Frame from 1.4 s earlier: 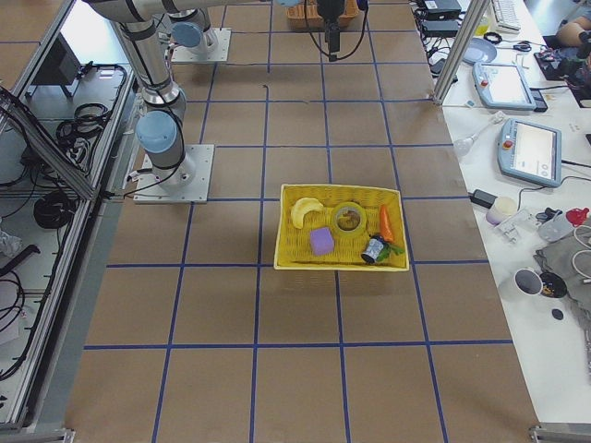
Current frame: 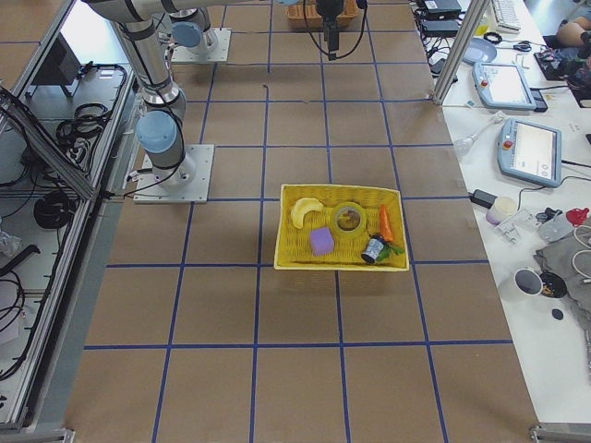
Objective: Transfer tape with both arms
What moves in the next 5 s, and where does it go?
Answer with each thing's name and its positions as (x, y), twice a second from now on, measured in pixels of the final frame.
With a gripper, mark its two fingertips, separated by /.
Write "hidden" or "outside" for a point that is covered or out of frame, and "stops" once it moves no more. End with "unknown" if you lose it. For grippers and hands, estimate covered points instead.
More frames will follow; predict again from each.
robot's right gripper: (328, 42)/(332, 59) (328, 42)/(333, 60) (326, 43)/(330, 61) (326, 45)/(329, 63) (334, 66)/(338, 86) (349, 112)/(354, 135) (356, 158)/(361, 183) (355, 170)/(360, 195) (356, 182)/(364, 206) (350, 189)/(358, 214) (345, 194)/(352, 217)

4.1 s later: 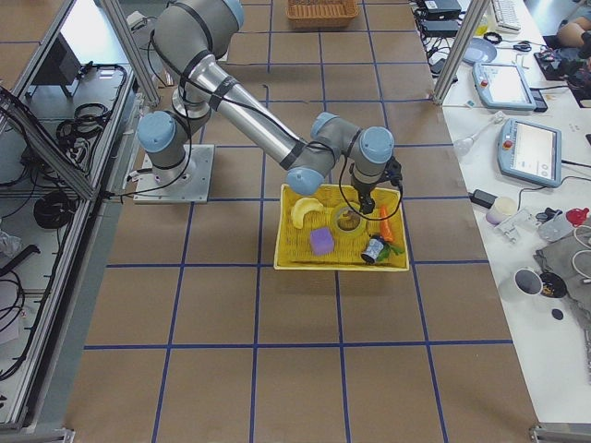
yellow tape roll: (348, 220) (348, 220) (348, 220) (351, 212) (357, 198) (363, 183) (362, 161) (352, 129) (342, 98) (341, 95) (340, 93)
robot's right gripper: (355, 185)/(363, 210) (347, 191)/(355, 216) (345, 195)/(352, 217) (346, 205)/(348, 211) (348, 200)/(350, 206) (353, 182)/(356, 187) (357, 144)/(360, 148) (351, 111)/(353, 115) (339, 86)/(340, 90) (330, 81)/(330, 85) (339, 81)/(339, 85)

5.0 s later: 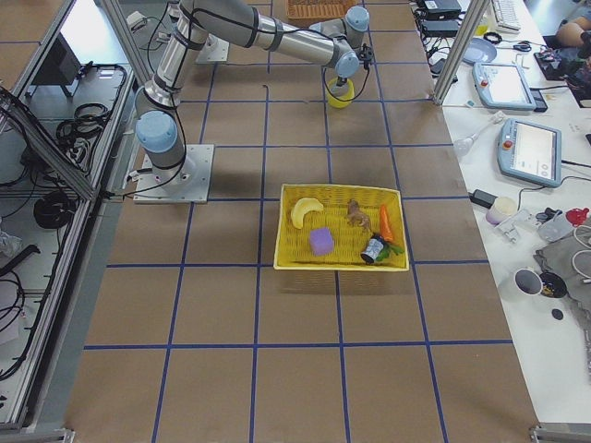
yellow tape roll: (340, 93) (344, 94) (347, 95) (347, 95) (347, 95) (347, 95) (347, 95) (348, 94) (350, 83) (345, 47) (340, 11)
robot's left gripper: outside outside outside outside (344, 9)/(345, 20) (349, 53)/(351, 65) (348, 71)/(350, 83) (347, 84)/(349, 91) (351, 79)/(352, 82) (358, 37)/(358, 40) (345, 1)/(345, 3)
robot's right gripper: (339, 81)/(338, 85) (347, 80)/(347, 87) (354, 61)/(354, 78) (347, 44)/(348, 61) (326, 38)/(329, 54) (322, 41)/(326, 58) stops

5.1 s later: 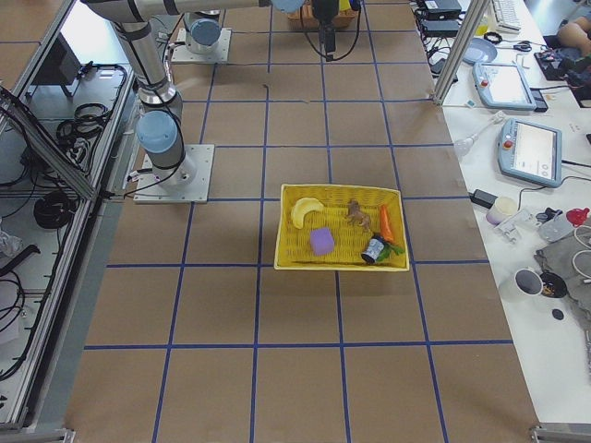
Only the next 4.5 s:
robot's left gripper: outside outside outside/(328, 1) (329, 2)/(328, 6) outside outside outside outside outside outside

